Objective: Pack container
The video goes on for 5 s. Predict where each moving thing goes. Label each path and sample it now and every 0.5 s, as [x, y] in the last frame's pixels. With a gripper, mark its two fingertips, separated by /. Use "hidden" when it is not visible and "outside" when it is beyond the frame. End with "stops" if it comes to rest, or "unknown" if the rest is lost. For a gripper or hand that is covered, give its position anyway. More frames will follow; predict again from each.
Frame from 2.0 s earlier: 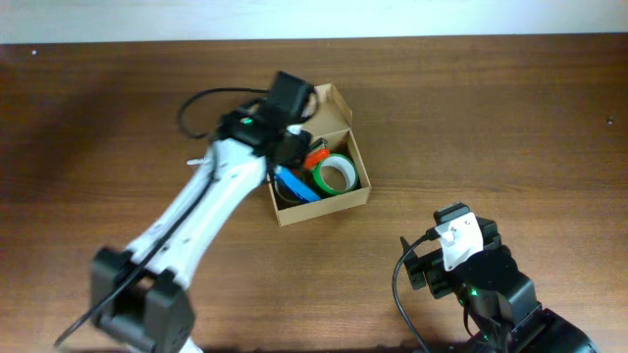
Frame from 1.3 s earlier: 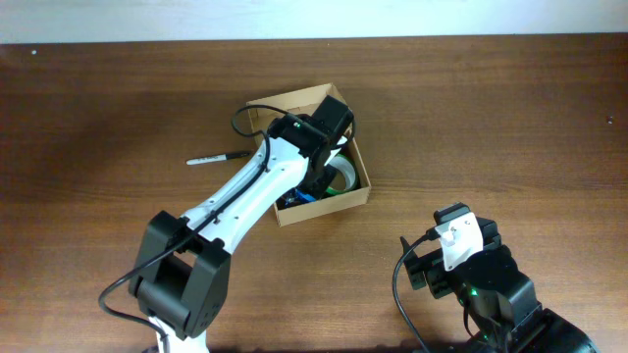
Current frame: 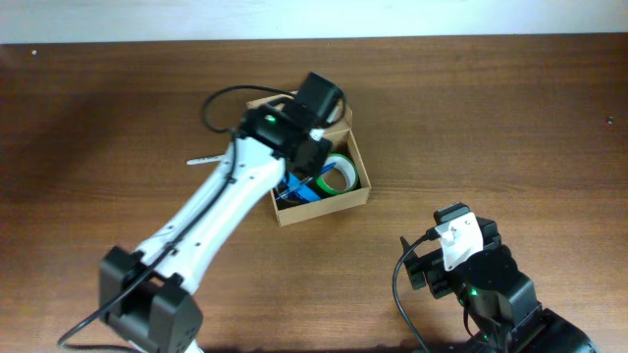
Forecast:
grey marker with black cap: [219, 158] [219, 158] [219, 158] [219, 158] [219, 158] [218, 157] [237, 142] hidden hidden hidden hidden
robot's left gripper: [288, 148]/[314, 160] [188, 153]/[214, 117] [195, 178]/[198, 135] [208, 171]/[207, 141] [212, 172]/[212, 149] [215, 161]/[215, 161] [214, 128]/[214, 127] [282, 137]/[283, 137] [290, 159]/[290, 159] [301, 171]/[302, 172] [306, 167]/[306, 168]

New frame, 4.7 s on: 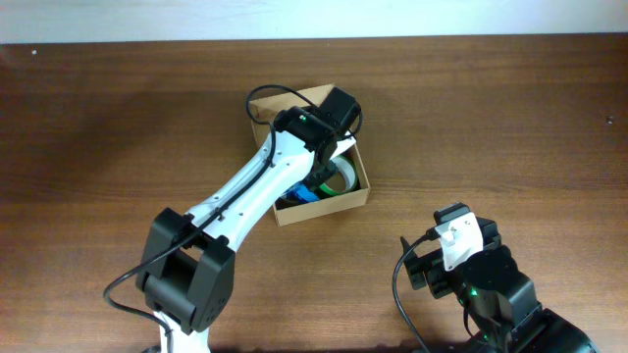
robot's left gripper: [302, 167]/[302, 168] [314, 169]/[315, 170] [309, 160]/[321, 179] [259, 154]/[306, 179] [213, 166]/[275, 169] [209, 172]/[272, 173] [205, 158]/[266, 150] [185, 119]/[214, 106] [192, 98]/[192, 98] [212, 113]/[212, 113] [228, 132]/[228, 132]
robot's right gripper: [404, 240]/[456, 215] [404, 240]/[456, 215] [404, 240]/[456, 215] [404, 240]/[456, 215] [404, 240]/[456, 215] [402, 236]/[455, 212] [389, 187]/[447, 163] [391, 109]/[444, 98] [407, 97]/[407, 97] [391, 106]/[391, 106] [378, 119]/[378, 119]

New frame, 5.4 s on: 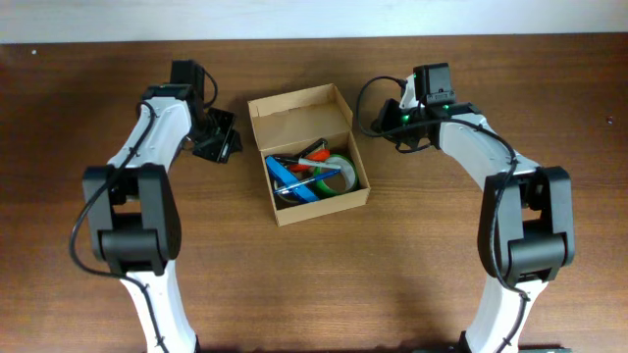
grey marker with black cap: [308, 163] [308, 163] [305, 164] [301, 166] [296, 164] [296, 162] [295, 162] [295, 162] hidden hidden hidden
cardboard box with hinged lid: [309, 155] [309, 155] [309, 150] [309, 145] [308, 138] [309, 141] [310, 152] [311, 164] [312, 173] stops
robot's left gripper: [241, 150]/[241, 150] [248, 147]/[248, 147] [257, 143]/[257, 143] [260, 126]/[260, 126] [263, 116]/[263, 116] [268, 96]/[268, 96] [271, 108]/[271, 108] [273, 120]/[273, 120] [263, 117]/[263, 117] [235, 119]/[235, 119] [234, 119]/[234, 119]
robot's right gripper: [373, 126]/[373, 126] [360, 126]/[360, 126] [352, 124]/[352, 124] [348, 113]/[348, 113] [345, 106]/[345, 106] [347, 102]/[347, 102] [353, 108]/[353, 108] [358, 124]/[358, 124] [339, 159]/[339, 159] [309, 185]/[309, 185] [309, 186]/[309, 186]

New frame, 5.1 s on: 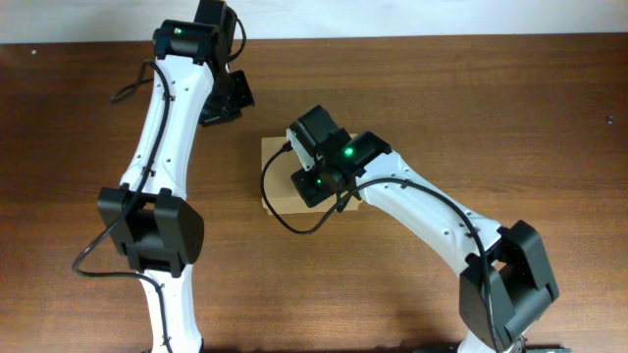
robot's left gripper: [233, 119]/[233, 119] [233, 119]/[233, 119] [217, 127]/[248, 117] [207, 131]/[256, 116] [158, 116]/[223, 103] [142, 173]/[212, 166] [153, 256]/[213, 256] [160, 272]/[217, 275] [160, 269]/[217, 273] [162, 287]/[218, 289] [132, 275]/[193, 266]
robot's right gripper: [309, 187]/[309, 187] [308, 185]/[308, 185] [287, 181]/[324, 159] [300, 165]/[342, 139] [389, 154]/[442, 117] [430, 220]/[485, 176] [430, 277]/[482, 232] [426, 297]/[476, 254] stops

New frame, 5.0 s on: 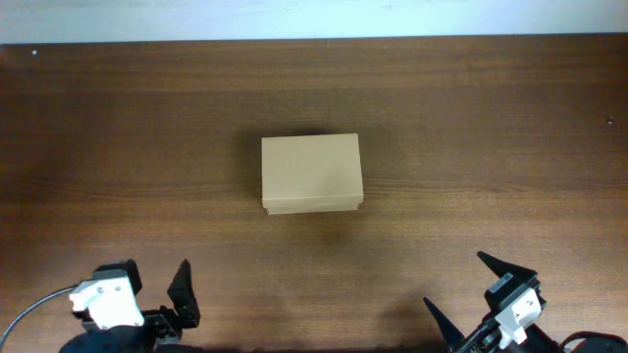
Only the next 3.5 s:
robot's left gripper: [128, 273]/[190, 264] [138, 257]/[196, 255] [146, 271]/[199, 266] [140, 275]/[192, 266] stops
robot's right gripper: [426, 297]/[476, 254] [426, 297]/[475, 254] [426, 297]/[475, 254] [426, 297]/[475, 254] [423, 273]/[473, 241] [428, 264]/[476, 248] [424, 265]/[470, 254] [424, 265]/[470, 254]

